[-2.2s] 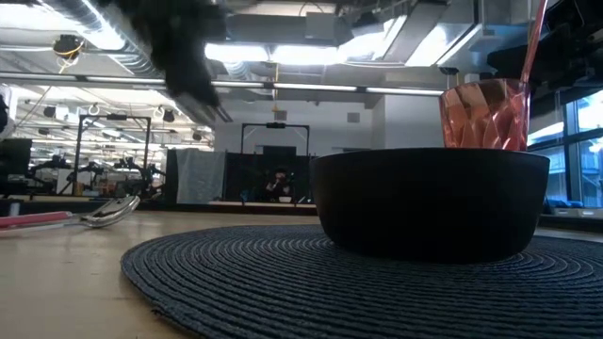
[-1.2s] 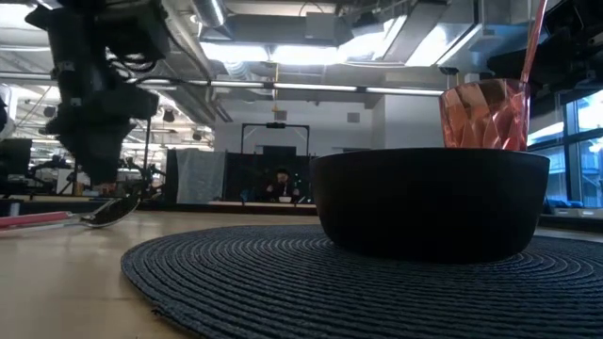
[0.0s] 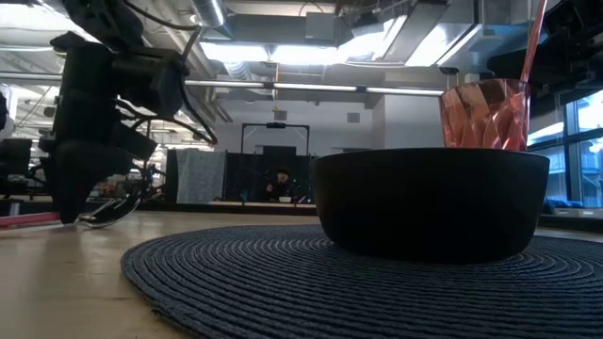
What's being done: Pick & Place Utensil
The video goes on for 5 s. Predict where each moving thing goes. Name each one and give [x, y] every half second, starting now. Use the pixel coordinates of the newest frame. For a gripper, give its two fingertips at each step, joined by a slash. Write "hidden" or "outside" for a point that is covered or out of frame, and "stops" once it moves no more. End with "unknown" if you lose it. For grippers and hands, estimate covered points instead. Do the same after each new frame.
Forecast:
pink-handled spoon: [64, 216] [66, 215] [122, 174] [179, 134] [258, 112] [341, 129] [362, 148] [366, 159] [360, 176] [355, 190] [356, 190]
robot's left gripper: [60, 222]/[64, 230] [69, 226]/[69, 228] [101, 202]/[102, 204] [156, 161]/[156, 162] [276, 99]/[274, 101] [347, 129]/[342, 133] [351, 138]/[345, 141] [358, 147]/[353, 149] [367, 140]/[353, 149] [338, 97]/[322, 108] [200, 64]/[198, 65]

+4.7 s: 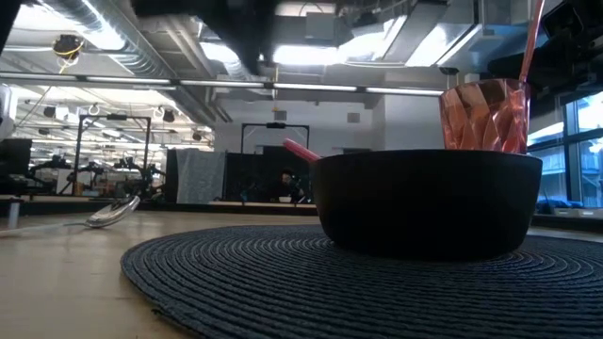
metal fork with thin handle: [70, 220] [70, 220] [70, 220] [70, 220] [70, 220] [73, 221] [81, 219] [124, 159] [198, 102] [328, 84] [408, 145]
robot's left gripper: [271, 70]/[260, 77] [156, 98]/[156, 98] [80, 198]/[80, 198] [76, 193]/[82, 190] [69, 228]/[75, 232] [66, 238]/[66, 242] [75, 236]/[75, 236] [152, 160]/[152, 160] [215, 105]/[215, 105] [334, 89]/[333, 89] [412, 139]/[412, 139]

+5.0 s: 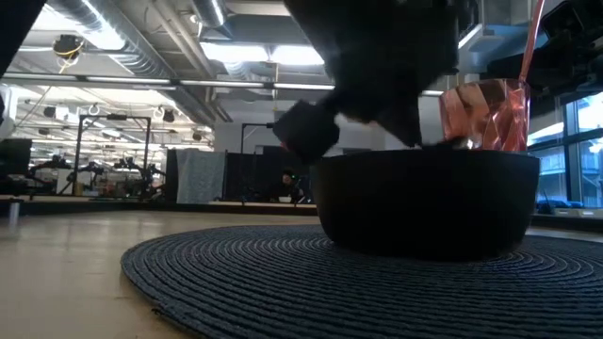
pink-handled spoon: [354, 190] [354, 192] [383, 194] [421, 197] [427, 198] stops
metal fork with thin handle: [408, 145] [418, 156] [432, 172] [449, 197] [452, 203] stops
black bowl: [425, 202] [430, 181] [448, 192] [460, 204] stops
robot's left gripper: [412, 139]/[412, 139] [417, 153]/[417, 154] [427, 149]/[420, 153] [443, 136]/[425, 148] outside/[379, 7] outside outside [178, 50]/[178, 50] [160, 61]/[160, 61] [159, 78]/[159, 78] [160, 80]/[160, 80]
robot's right gripper: [492, 75]/[490, 76] [492, 75]/[490, 76] [492, 75]/[490, 76] [492, 75]/[490, 76] [492, 76]/[491, 77] [488, 68]/[488, 68] [495, 56]/[495, 56] [497, 51]/[497, 51] stops

